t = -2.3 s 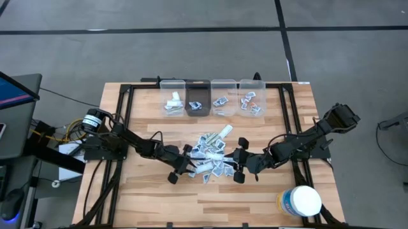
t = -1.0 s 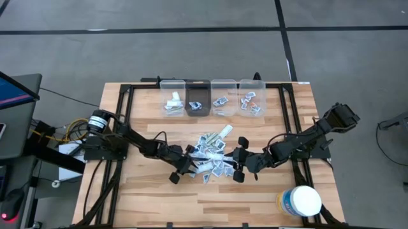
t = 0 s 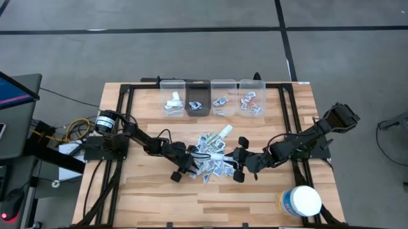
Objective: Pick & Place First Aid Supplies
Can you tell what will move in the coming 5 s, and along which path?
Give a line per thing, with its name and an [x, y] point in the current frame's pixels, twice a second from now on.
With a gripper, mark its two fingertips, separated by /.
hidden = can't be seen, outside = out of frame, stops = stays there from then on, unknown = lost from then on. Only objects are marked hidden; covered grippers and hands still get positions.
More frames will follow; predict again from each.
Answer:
white wrapped bandage: [203, 168] [204, 165] [208, 154] [198, 123] [180, 97] stops
robot's left gripper: [197, 170]/[195, 174] [197, 171]/[197, 171] [202, 156]/[202, 156] [197, 123]/[197, 123] [179, 91]/[179, 92] [175, 88]/[175, 88] [175, 90]/[178, 91] [186, 106]/[187, 109] [184, 119]/[185, 122] [184, 126]/[184, 129] [184, 135]/[184, 138]
robot's right gripper: [223, 160]/[224, 155] [223, 160]/[224, 155] [223, 160]/[224, 155] [221, 150]/[223, 146] [221, 126]/[223, 122] [222, 112]/[225, 109] [224, 108]/[226, 105] [221, 112]/[223, 109] [217, 123]/[218, 119] [212, 137]/[211, 133] [210, 144]/[209, 139]

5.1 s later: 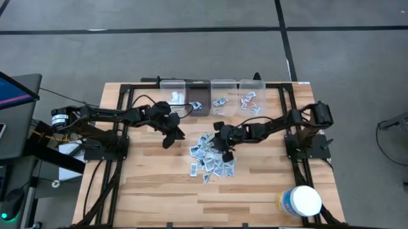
green-printed wrapped bandage: [213, 139] hidden hidden hidden hidden [198, 130] [189, 122] stops
robot's left gripper: [184, 136]/[184, 139] [185, 145]/[184, 148] [185, 145]/[185, 148] [185, 144]/[185, 147] [186, 144]/[185, 147] [185, 131]/[184, 134] [184, 125]/[183, 130] [185, 121]/[184, 127] [192, 123]/[192, 124] [191, 126]/[191, 126] [191, 128]/[190, 132]
robot's right gripper: [210, 147]/[209, 142] [213, 145]/[212, 141] [212, 144]/[211, 140] [207, 143]/[207, 143] [203, 141]/[203, 141] [198, 130]/[198, 130] [189, 123]/[189, 123] [189, 127]/[189, 127] stops

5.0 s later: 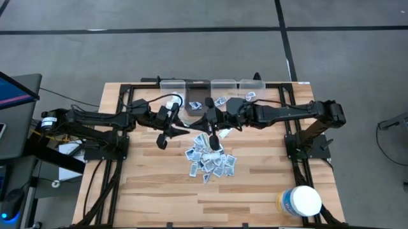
green-printed wrapped bandage: [188, 125] [188, 127] [188, 128] [188, 128] [187, 128] [186, 118] [180, 102] [175, 97] [177, 99] stops
robot's left gripper: [191, 128]/[190, 132] [193, 117]/[192, 127] [193, 129]/[190, 139] [192, 128]/[190, 134] [191, 131]/[191, 131] [193, 122]/[193, 122] [177, 94]/[177, 94] [174, 93]/[175, 93] [174, 92]/[177, 94] [184, 107]/[186, 111] [189, 137]/[188, 141]
robot's right gripper: [189, 127]/[189, 127] [189, 129]/[189, 129] [190, 129]/[190, 129] [191, 130]/[191, 130] [191, 130]/[191, 128] [204, 134]/[204, 126] [209, 124]/[209, 118] [207, 125]/[207, 119] [208, 121]/[208, 115] [203, 129]/[203, 124] [202, 146]/[202, 141]

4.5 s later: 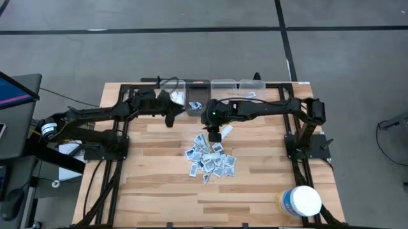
green-printed wrapped bandage: [205, 141] hidden hidden hidden hidden hidden [199, 133] [198, 145] stops
robot's left gripper: [184, 107]/[186, 111] [189, 137]/[188, 141] [188, 145]/[188, 149] [188, 145]/[188, 149] [188, 145]/[188, 149] [188, 145]/[188, 149] [189, 146]/[188, 150] stops
robot's right gripper: [203, 129]/[203, 124] [202, 146]/[202, 141] [206, 151]/[205, 146] [208, 151]/[208, 146] [209, 145]/[209, 145] [203, 143]/[203, 142] [202, 136]/[202, 136] [208, 146]/[208, 146] [209, 149]/[209, 149] [208, 151]/[208, 150] [203, 148]/[203, 148]

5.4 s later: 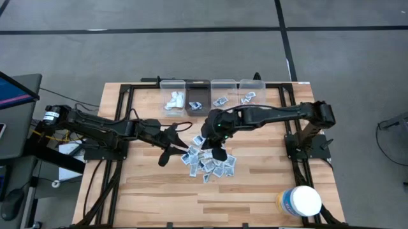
green-printed wrapped bandage: [200, 148] [196, 149] [193, 149] [192, 148] [190, 133] [181, 103] [177, 95] [179, 98] [180, 101] stops
robot's left gripper: [188, 148]/[187, 153] [190, 147]/[189, 151] [190, 147]/[189, 151] [189, 149]/[189, 149] [191, 134]/[191, 134] [180, 102]/[180, 102] [176, 98]/[176, 98] [177, 97]/[179, 98] [183, 102]/[184, 103] [182, 118]/[182, 120] [182, 139]/[181, 141]
robot's right gripper: [202, 149]/[202, 149] [199, 155]/[199, 155] [192, 149]/[192, 149] [193, 152]/[193, 151] [201, 141]/[201, 135] [207, 123]/[208, 118] [211, 110]/[212, 106] [213, 107]/[214, 102] [214, 110]/[214, 106] [213, 124]/[214, 119] [228, 142]/[229, 137]

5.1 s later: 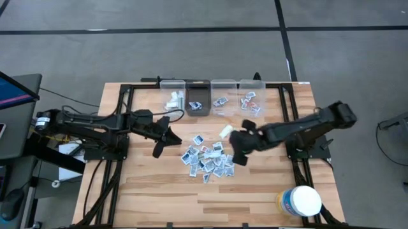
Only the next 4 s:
robot's left gripper: [182, 141]/[181, 143] [187, 139]/[187, 141] [191, 142]/[191, 144] stops
robot's right gripper: [233, 144]/[234, 139] [230, 154]/[232, 150] [213, 155]/[213, 150] [205, 155]/[205, 151] [211, 153]/[211, 148] [213, 154]/[212, 150] [212, 151]/[212, 149] [212, 150]/[212, 150] [205, 146]/[205, 146]

